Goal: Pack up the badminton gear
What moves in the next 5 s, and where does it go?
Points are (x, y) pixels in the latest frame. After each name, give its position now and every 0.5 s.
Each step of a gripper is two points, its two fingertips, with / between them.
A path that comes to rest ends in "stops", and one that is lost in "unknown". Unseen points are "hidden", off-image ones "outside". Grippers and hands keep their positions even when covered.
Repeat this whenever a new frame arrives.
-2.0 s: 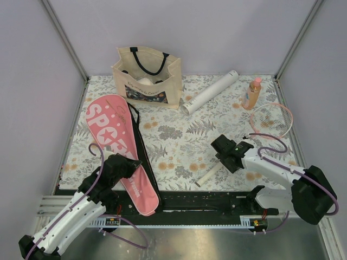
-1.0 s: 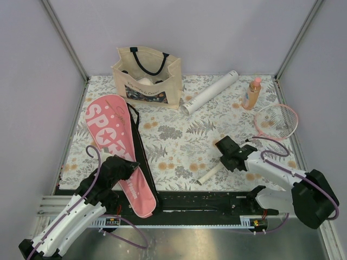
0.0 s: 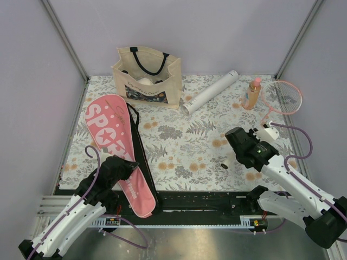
pink badminton racket: (259, 127) (264, 121) (267, 110) (263, 96) (228, 108) (222, 131) (214, 144) (214, 144) (213, 140) (217, 126) (219, 108)
robot's right gripper: (245, 139)/(248, 142) (250, 134)/(253, 137) (262, 117)/(266, 120) (257, 104)/(260, 106) (231, 119)/(235, 119) (234, 141)/(236, 141) (214, 155)/(220, 154) (212, 155)/(220, 153) (215, 148)/(215, 148) (220, 139)/(220, 139) (221, 124)/(221, 124)

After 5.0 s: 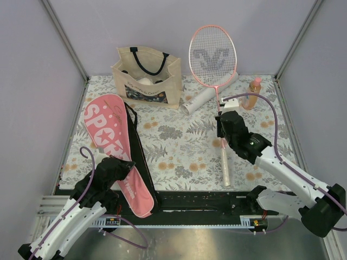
pink badminton racket: (219, 106) (177, 118) (185, 149) (185, 150) (184, 151) (179, 152) (174, 154) (159, 153) (142, 150) (136, 150) (136, 150)
robot's left gripper: (133, 163)/(133, 163) (133, 162)/(133, 162) (133, 162)/(133, 162) (134, 161)/(134, 161) (134, 160)/(134, 160) (134, 160)/(134, 160) (135, 160)/(135, 160) (139, 160)/(139, 160) (142, 163)/(142, 163) stops
robot's right gripper: (220, 123)/(220, 123) (192, 140)/(192, 140) (198, 159)/(198, 159) (196, 160)/(196, 160) (196, 155)/(196, 155) (190, 159)/(190, 159) (184, 159)/(184, 159) (165, 162)/(165, 162) (144, 154)/(144, 154) (139, 156)/(145, 153) (161, 176)/(168, 171)

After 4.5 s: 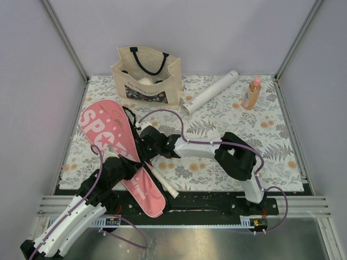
pink racket cover: (120, 152) (120, 152) (120, 152) (120, 151) (123, 149) (124, 148) (123, 148) (122, 147) (121, 147) (123, 147) (133, 145)
robot's left gripper: (142, 164)/(142, 164) (143, 164)/(143, 164) (143, 164)/(143, 164) (144, 163)/(144, 163) (144, 163)/(144, 163) (143, 164)/(146, 159) (131, 154)/(139, 147) (122, 154)/(131, 146) (115, 149)/(125, 141) (115, 151)/(124, 142) (113, 137)/(121, 128)
robot's right gripper: (140, 156)/(146, 153) (161, 176)/(169, 171) (162, 184)/(168, 179) (156, 180)/(158, 179) (149, 183)/(152, 182) (150, 179)/(159, 178) (146, 170)/(157, 167) (145, 165)/(156, 162) (141, 161)/(152, 158) (141, 163)/(145, 162) (155, 159)/(155, 159)

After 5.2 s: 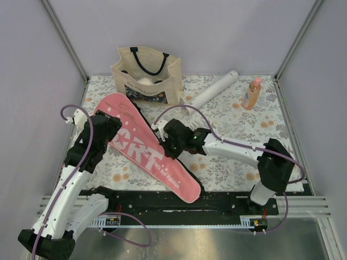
pink racket cover: (142, 142) (155, 136) (160, 138) (159, 140) (159, 142) (158, 143) (159, 143) stops
robot's left gripper: (110, 129)/(117, 119) (95, 122)/(102, 108) (97, 119)/(103, 105) (97, 123)/(102, 111) (97, 117)/(98, 116) (98, 115)/(98, 115) (98, 116)/(98, 116) (101, 116)/(101, 116) (103, 117)/(103, 117) stops
robot's right gripper: (167, 154)/(167, 154) (193, 145)/(193, 145) (195, 147)/(195, 147) (194, 148)/(194, 148) (194, 150)/(194, 150) (190, 156)/(190, 156) (164, 148)/(171, 138) (131, 127)/(138, 119) (125, 122)/(132, 116) (119, 114)/(123, 110) (118, 114)/(124, 108)

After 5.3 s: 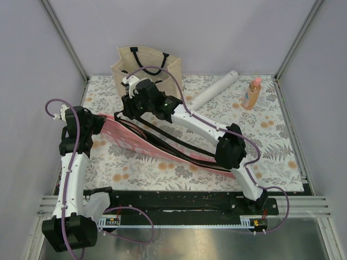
robot's right gripper: (123, 114)/(129, 110) (125, 119)/(130, 115) (129, 118)/(129, 118) (127, 137)/(128, 136) (128, 148)/(135, 145) (131, 114)/(137, 113) (123, 117)/(128, 117) (122, 120)/(126, 121) stops

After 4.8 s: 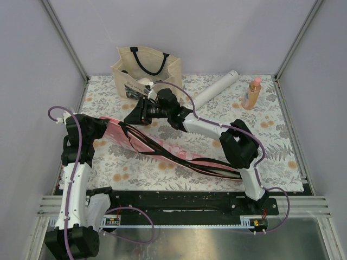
pink racket cover: (165, 149) (165, 150) (167, 151) (166, 151) (162, 143) (159, 136) (159, 135) (159, 134) stops
robot's left gripper: (108, 120)/(108, 120) (108, 120)/(108, 120) (108, 120)/(108, 120) (106, 121)/(106, 121) (101, 124)/(101, 124) (93, 125)/(93, 125) (90, 127)/(90, 127) (85, 127)/(85, 127) (83, 126)/(83, 126) stops
robot's right gripper: (124, 121)/(127, 123) (123, 122)/(125, 123) (129, 124)/(129, 124) (145, 134)/(145, 134) (173, 133)/(173, 133) (199, 135)/(199, 135) (220, 134)/(220, 134) (236, 133)/(236, 133) (229, 131)/(235, 134) (187, 131)/(198, 122) (174, 136)/(177, 130)

